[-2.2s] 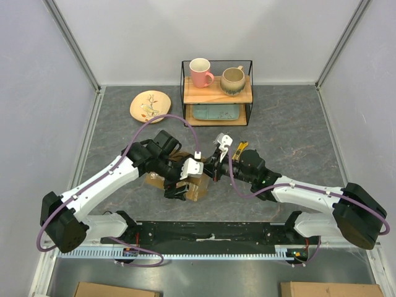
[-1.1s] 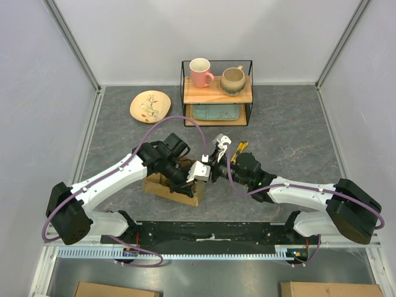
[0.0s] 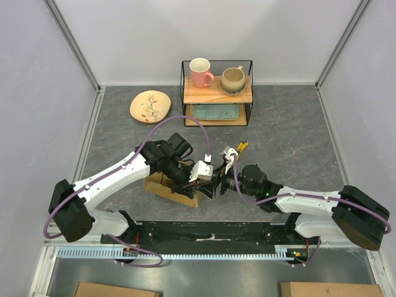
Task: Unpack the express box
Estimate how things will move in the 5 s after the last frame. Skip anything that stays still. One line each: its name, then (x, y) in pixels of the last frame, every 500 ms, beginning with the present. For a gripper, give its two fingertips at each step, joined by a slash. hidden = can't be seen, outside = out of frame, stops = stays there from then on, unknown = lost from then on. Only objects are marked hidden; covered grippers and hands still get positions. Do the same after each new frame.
brown cardboard box: (174, 183) (169, 181) (165, 180) (162, 184) (161, 187) (196, 208) (205, 213) stops
robot's left gripper: (194, 197)/(194, 197) (192, 193)/(192, 193) (189, 190)/(189, 190) (187, 186)/(187, 186) (189, 183)/(189, 183) (193, 199)/(193, 199) (185, 204)/(185, 204) (183, 196)/(183, 196) (181, 194)/(181, 194) stops
robot's right gripper: (196, 187)/(205, 176) (193, 181)/(197, 176) (189, 178)/(193, 175) (187, 176)/(189, 174) (188, 176)/(190, 174) (212, 180)/(220, 177) (213, 172)/(228, 168) (217, 175)/(230, 171) (214, 180)/(221, 178) (213, 180)/(219, 177) (214, 183)/(216, 182)

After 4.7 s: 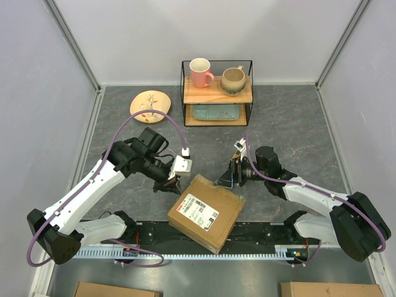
brown cardboard box: (206, 213) (206, 213) (206, 213) (206, 213) (205, 210) (207, 192) (209, 174) (202, 176) (195, 178) (192, 180) (189, 181)
robot's left gripper: (182, 193)/(182, 193) (182, 192)/(182, 192) (182, 192)/(182, 192) (182, 192)/(182, 192) (182, 192)/(182, 192) (182, 187)/(182, 187) (179, 166)/(179, 166) (175, 169)/(175, 169) (172, 162)/(172, 162) (174, 160)/(174, 160) (180, 164)/(180, 164)
robot's right gripper: (214, 184)/(221, 180) (214, 185)/(216, 184) (214, 182)/(221, 179) (216, 188)/(218, 188) (215, 188)/(215, 188) (211, 176)/(211, 176) (202, 166)/(202, 166) (192, 174)/(192, 174) (178, 174)/(184, 169) (175, 186)/(181, 181) (173, 185)/(180, 179)

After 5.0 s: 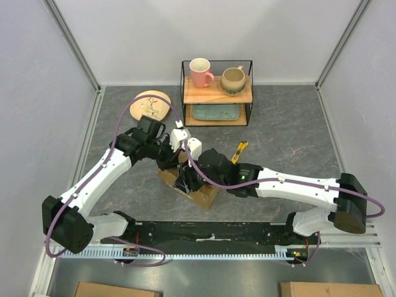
brown cardboard box: (189, 181) (190, 181) (191, 180) (193, 180) (194, 181) (193, 180) (191, 179) (192, 179) (193, 179) (194, 176) (195, 171)
robot's left gripper: (180, 166)/(180, 166) (177, 170)/(177, 170) (172, 178)/(172, 178) (168, 185)/(168, 185) (165, 190)/(165, 190) (164, 188)/(164, 188) (157, 157)/(157, 157) (171, 163)/(171, 163) (170, 173)/(170, 173) (173, 174)/(173, 174) (170, 174)/(170, 174)
robot's right gripper: (174, 184)/(180, 178) (195, 170)/(205, 164) (193, 185)/(208, 171) (192, 188)/(205, 170) (192, 179)/(205, 162) (193, 173)/(207, 158) (196, 172)/(210, 157) (196, 173)/(210, 159) (196, 167)/(211, 155) (193, 158)/(208, 147) (188, 150)/(203, 139)

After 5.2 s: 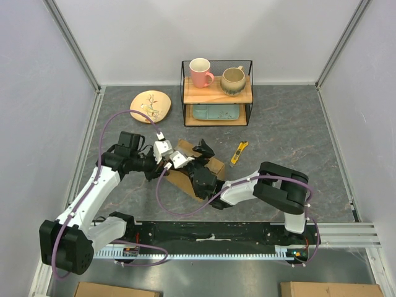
brown cardboard box: (195, 170) (192, 170) (185, 170) (183, 187) (182, 195) (182, 199) (183, 199) (186, 197) (189, 194) (182, 184) (175, 173)
robot's left gripper: (169, 174)/(169, 174) (168, 174)/(168, 174) (160, 156)/(160, 156) (155, 146)/(155, 146) (164, 151)/(164, 152) (170, 161)/(167, 172) (179, 181)/(172, 193) (192, 173)/(186, 185) (193, 170)/(190, 178) (180, 154)/(180, 154) (157, 144)/(157, 153)
robot's right gripper: (186, 149)/(200, 138) (184, 147)/(193, 139) (190, 144)/(190, 144) (181, 163)/(181, 163) (177, 185)/(180, 175) (187, 195)/(200, 176) (217, 201)/(233, 192) (247, 163)/(267, 170) (235, 160)/(255, 164) (231, 151)/(250, 152) (228, 150)/(246, 151)

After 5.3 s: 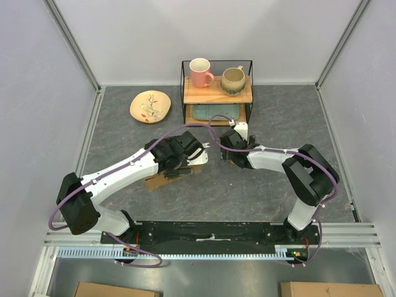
brown cardboard box: (170, 166) (168, 163) (173, 166) (179, 169) (186, 177) (188, 178) (192, 179) stops
yellow utility knife: (238, 153) (238, 153) (238, 154) (238, 156) hidden (237, 157) (236, 156) (235, 148) (216, 134) (190, 131) (174, 152)
robot's left gripper: (165, 145)/(169, 166) (130, 128)/(145, 144) (114, 140)/(130, 152) (136, 160)/(146, 175) (156, 179)/(157, 198) (164, 186)/(161, 205) (172, 193)/(166, 211) (164, 159)/(166, 183) (164, 135)/(172, 159) (176, 129)/(185, 151) (176, 131)/(184, 154)
robot's right gripper: (228, 153)/(247, 153) (230, 152)/(243, 151) (235, 154)/(240, 154) (231, 157)/(234, 156) (223, 166)/(229, 164) (229, 157)/(244, 154) (229, 159)/(241, 157) (233, 152)/(235, 152) (231, 133)/(233, 133) (191, 134)/(193, 134) (184, 135)/(186, 134)

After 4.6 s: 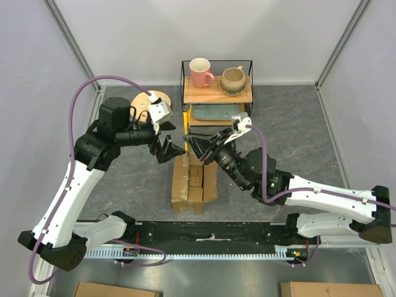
yellow utility knife: (186, 130) (172, 156) hidden hidden (118, 150) stops
robot's left gripper: (177, 128)/(186, 150) (174, 131)/(183, 154) (169, 135)/(178, 157) (122, 138)/(138, 149) (120, 137)/(134, 146) (121, 139)/(132, 147) (125, 138)/(136, 146) (126, 140)/(136, 147) (127, 141)/(136, 148) (123, 138)/(135, 148) (127, 141)/(135, 149)
robot's right gripper: (187, 134)/(189, 133) (185, 135)/(186, 135) (193, 135)/(193, 135) (207, 150)/(207, 150) (216, 153)/(217, 153) (216, 154)/(216, 153) (213, 155)/(213, 155) (214, 154)/(214, 154) stops

